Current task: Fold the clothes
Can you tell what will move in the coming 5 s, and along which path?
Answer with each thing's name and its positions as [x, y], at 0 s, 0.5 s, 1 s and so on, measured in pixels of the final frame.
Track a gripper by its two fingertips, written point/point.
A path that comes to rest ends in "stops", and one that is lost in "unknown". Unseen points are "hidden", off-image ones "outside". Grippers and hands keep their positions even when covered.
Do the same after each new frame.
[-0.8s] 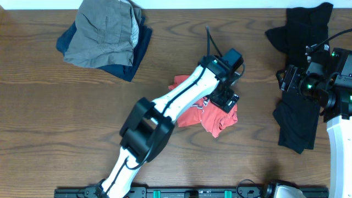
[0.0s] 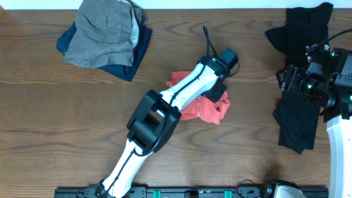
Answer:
red printed t-shirt: [199, 97] [189, 88] [165, 76] [158, 64] [113, 27] [100, 29] [104, 29] [107, 31] [107, 31] [104, 31] [101, 31]
robot's left gripper: [205, 90]/[212, 95] [196, 86]/[198, 88] [171, 65]/[173, 67] [160, 46]/[163, 48] [107, 3]/[110, 6] [100, 12]/[115, 24] outside/[118, 7] [97, 23]/[123, 27] [104, 32]/[128, 36] [67, 14]/[99, 15] [61, 6]/[95, 8]
robot's right gripper: [278, 73]/[293, 77] [279, 73]/[295, 77] [279, 73]/[295, 77] [279, 72]/[294, 76] [277, 72]/[292, 76] [276, 71]/[291, 76] [276, 70]/[291, 75] [276, 70]/[291, 74] [276, 70]/[291, 75] [277, 65]/[307, 70] [273, 68]/[302, 73]

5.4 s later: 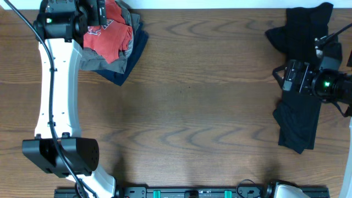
robot's left gripper: [61, 6]/[95, 8] [61, 6]/[95, 8] [61, 6]/[95, 8] [61, 6]/[95, 8] [60, 6]/[95, 8] [63, 16]/[97, 18] [71, 43]/[105, 44] [84, 93]/[116, 95] [89, 107]/[121, 108] [96, 110]/[126, 111] [96, 110]/[126, 112]
robot's right gripper: [275, 71]/[305, 77] [274, 86]/[313, 79] [257, 108]/[289, 104] [261, 110]/[291, 110] stops

